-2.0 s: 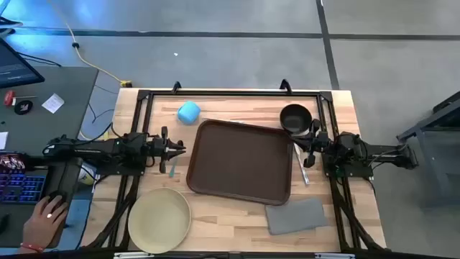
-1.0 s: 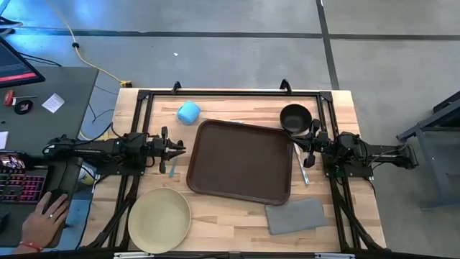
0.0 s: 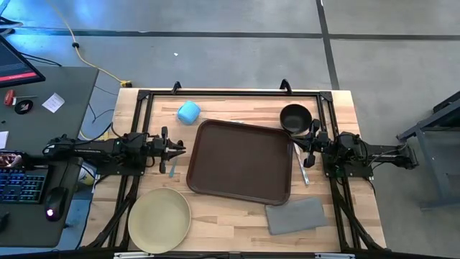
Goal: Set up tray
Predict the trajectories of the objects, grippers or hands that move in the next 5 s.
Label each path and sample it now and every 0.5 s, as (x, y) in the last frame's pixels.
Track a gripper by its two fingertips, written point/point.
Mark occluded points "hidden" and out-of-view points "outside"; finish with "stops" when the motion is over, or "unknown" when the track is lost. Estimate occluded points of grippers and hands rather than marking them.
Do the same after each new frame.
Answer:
robot's left gripper: (186, 149)/(186, 153) (186, 149)/(186, 153) (186, 149)/(186, 153) (186, 146)/(186, 150) (181, 127)/(182, 129) (181, 126)/(180, 126) (176, 122)/(174, 122) (174, 116)/(173, 116) (182, 112)/(183, 115) (186, 129)/(187, 132) (174, 138)/(175, 141)
robot's right gripper: (290, 138)/(290, 138) (290, 138)/(290, 138) (290, 138)/(290, 138) (290, 138)/(290, 138) (290, 138)/(290, 138) (290, 138)/(290, 138) (301, 124)/(301, 124) (312, 107)/(312, 107) (304, 85)/(304, 85) (287, 75)/(287, 75) (286, 72)/(286, 72)

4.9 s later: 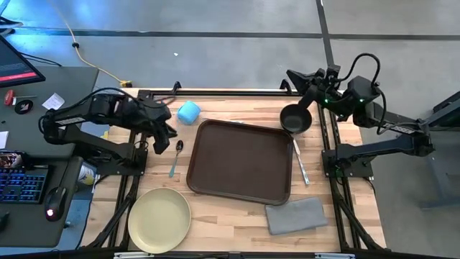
beige plate: (160, 220) (160, 220) (160, 220) (160, 220) (160, 220) (161, 221) (165, 226) (191, 208) (222, 178) (241, 160) (249, 160)
robot's left gripper: (177, 133)/(178, 136) (171, 150)/(173, 158) (169, 168)/(169, 180) (164, 179)/(161, 190) (166, 182)/(166, 191) (164, 189)/(164, 189) (164, 196)/(164, 197) (181, 184)/(181, 185) (203, 148)/(203, 148) (216, 147)/(216, 147) (227, 145)/(228, 145)
robot's right gripper: (286, 73)/(286, 73) (274, 79)/(274, 79) (268, 89)/(268, 89) (267, 94)/(267, 94) (266, 96)/(266, 96) (266, 96)/(266, 96) (267, 96)/(267, 96) (267, 95)/(267, 95) (267, 94)/(267, 94) (266, 103)/(266, 103) (268, 120)/(268, 120)

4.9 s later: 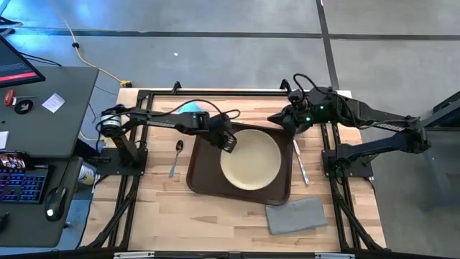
beige plate: (251, 160) (244, 163) (242, 165) (250, 158) (254, 159) (257, 162) stops
robot's left gripper: (227, 144)/(228, 145) (224, 147)/(224, 147) (217, 147)/(217, 148) (227, 141)/(228, 142) (232, 145)/(234, 146) (232, 146)/(235, 148) (228, 151)/(232, 153) (232, 130)/(234, 133) (230, 114)/(231, 115) (227, 117)/(228, 117) (225, 118)/(226, 119)
robot's right gripper: (268, 119)/(268, 119) (269, 120)/(269, 120) (272, 124)/(272, 124) (274, 130)/(274, 130) (274, 131)/(274, 131) (274, 132)/(274, 132) (282, 126)/(283, 125) (280, 121)/(286, 119) (279, 124)/(285, 121) (282, 124)/(285, 122) (284, 121)/(284, 121)

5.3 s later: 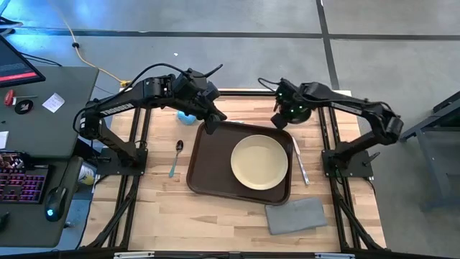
black bowl: (295, 109) (277, 132) (264, 158) stops
robot's left gripper: (225, 117)/(226, 118) (222, 119)/(222, 120) (208, 118)/(209, 120) (198, 119)/(198, 120) (197, 120)/(198, 121) (196, 120)/(196, 121) (188, 103)/(189, 104) (193, 105)/(198, 113) (205, 125)/(208, 132) (206, 141)/(208, 148) (210, 152)/(213, 159)
robot's right gripper: (283, 118)/(284, 118) (267, 144)/(267, 144) (254, 169)/(254, 169) (247, 168)/(249, 167) (243, 165)/(248, 161) (242, 159)/(249, 155) (249, 149)/(254, 145) (273, 147)/(277, 142) (292, 170)/(295, 165) (303, 206)/(306, 200) (310, 228)/(308, 217)

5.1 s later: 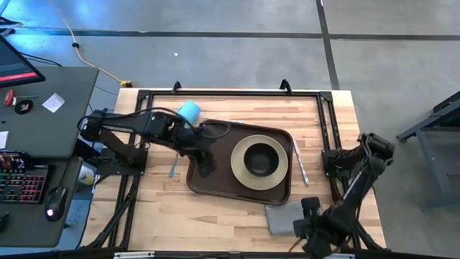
gray cloth napkin: (296, 216) (296, 216) (296, 217) (296, 220) (296, 222) (293, 222) (281, 217) (274, 210) (272, 209) (273, 208) (253, 202)
robot's left gripper: (212, 156)/(216, 162) (215, 175)/(219, 181) (210, 188)/(215, 194) (211, 187)/(216, 193) (227, 193)/(230, 200) (251, 190)/(251, 200) (252, 197)/(252, 206) (253, 191)/(253, 201) (261, 192)/(261, 202) (266, 186)/(266, 195) (258, 196)/(258, 199)
robot's right gripper: (310, 232)/(308, 220) (311, 231)/(309, 220) (311, 230)/(309, 223) (309, 227)/(308, 226) (311, 229)/(311, 229) (300, 225)/(300, 225) (282, 213)/(282, 213) (272, 205)/(272, 205) stops

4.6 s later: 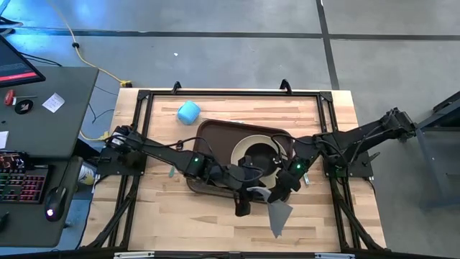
gray cloth napkin: (273, 208) (247, 201) (222, 194) (205, 173) (201, 123) (208, 143) (208, 149) (207, 154) (207, 160) (208, 162) (208, 164)
robot's left gripper: (265, 187)/(265, 196) (255, 200)/(255, 200) (224, 195)/(224, 196) (199, 166)/(199, 166) (196, 124)/(197, 124) (201, 142)/(202, 143) (201, 152)/(202, 152) (201, 137)/(201, 137) (209, 154)/(209, 155) (197, 134)/(198, 135) (214, 160)/(215, 161)
robot's right gripper: (270, 201)/(270, 201) (272, 203)/(272, 203) (272, 200)/(271, 198) (266, 191)/(267, 189) (261, 182)/(262, 181) (281, 188)/(279, 187) (281, 160)/(278, 159) (281, 159)/(279, 159) (286, 163)/(283, 163) (284, 159)/(281, 159) (289, 163)/(286, 163)

